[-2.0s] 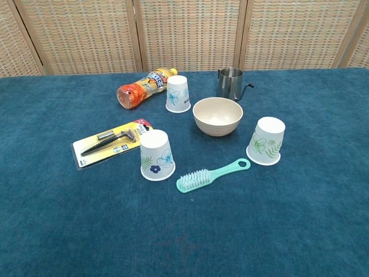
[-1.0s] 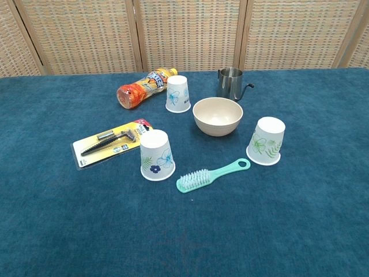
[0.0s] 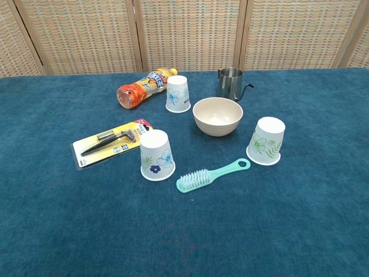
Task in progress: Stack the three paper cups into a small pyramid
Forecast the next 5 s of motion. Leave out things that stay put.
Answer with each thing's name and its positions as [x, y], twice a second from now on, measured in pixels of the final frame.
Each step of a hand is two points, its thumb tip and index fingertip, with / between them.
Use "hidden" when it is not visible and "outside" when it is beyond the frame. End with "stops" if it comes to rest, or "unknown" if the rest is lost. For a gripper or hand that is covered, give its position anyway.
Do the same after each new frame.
white paper cup with light blue flowers: [178, 94] [178, 94] [178, 94] [178, 94] [178, 94] [178, 94] [178, 94] [177, 95] [175, 96] [176, 92] [183, 82]
left robot hand: outside outside [25, 78]/[49, 23] [79, 68]/[101, 31] [126, 71]/[144, 44] [153, 82]/[169, 59] [164, 92]/[180, 71] [166, 96]/[182, 76] [166, 96]/[179, 78] [168, 92]/[178, 76] [173, 83]/[184, 67]

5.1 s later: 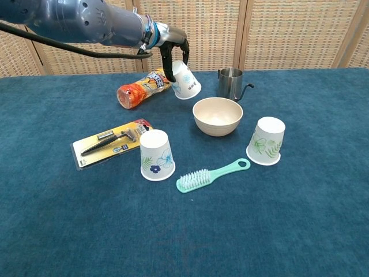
white paper cup with light blue flowers: [184, 80] [183, 87] [134, 78] [99, 89] [94, 120] [95, 136] [108, 146] [122, 150] [126, 153] stops
left robot hand: [174, 81]/[185, 65] [167, 85]/[187, 70] [113, 76]/[138, 61] [76, 88]/[105, 71] [72, 119]/[101, 103] [75, 135]/[102, 120] [90, 145]/[115, 129] [105, 150]/[128, 134] [109, 152]/[134, 134] [105, 140]/[136, 115] [97, 113]/[132, 75]

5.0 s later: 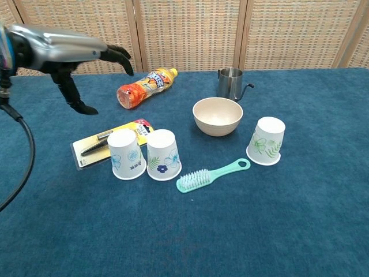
white paper cup with green flower: [266, 141] [266, 141] [266, 141] [266, 141] [266, 141] [266, 142] [266, 142] [261, 138] [255, 113] [222, 98] [178, 104]
right robot hand: outside outside outside [351, 143]/[325, 91] [317, 146]/[295, 102] [291, 148]/[273, 112] [278, 148]/[265, 118] [269, 143]/[259, 114] [264, 118]/[253, 87] [230, 103]/[219, 69] [184, 109]/[174, 75]

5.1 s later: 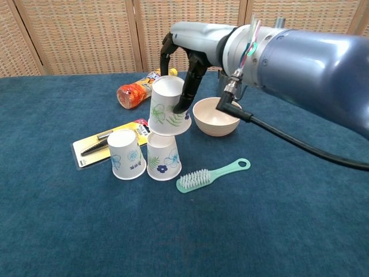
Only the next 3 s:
white paper cup with green flower: [169, 106] [144, 113] [141, 120] stops
right robot hand: [175, 111]/[164, 77] [148, 119]/[138, 85] [146, 126]/[135, 92] [154, 130]/[139, 89] [195, 110]/[174, 60] [289, 107]/[265, 44] [357, 127]/[333, 53]

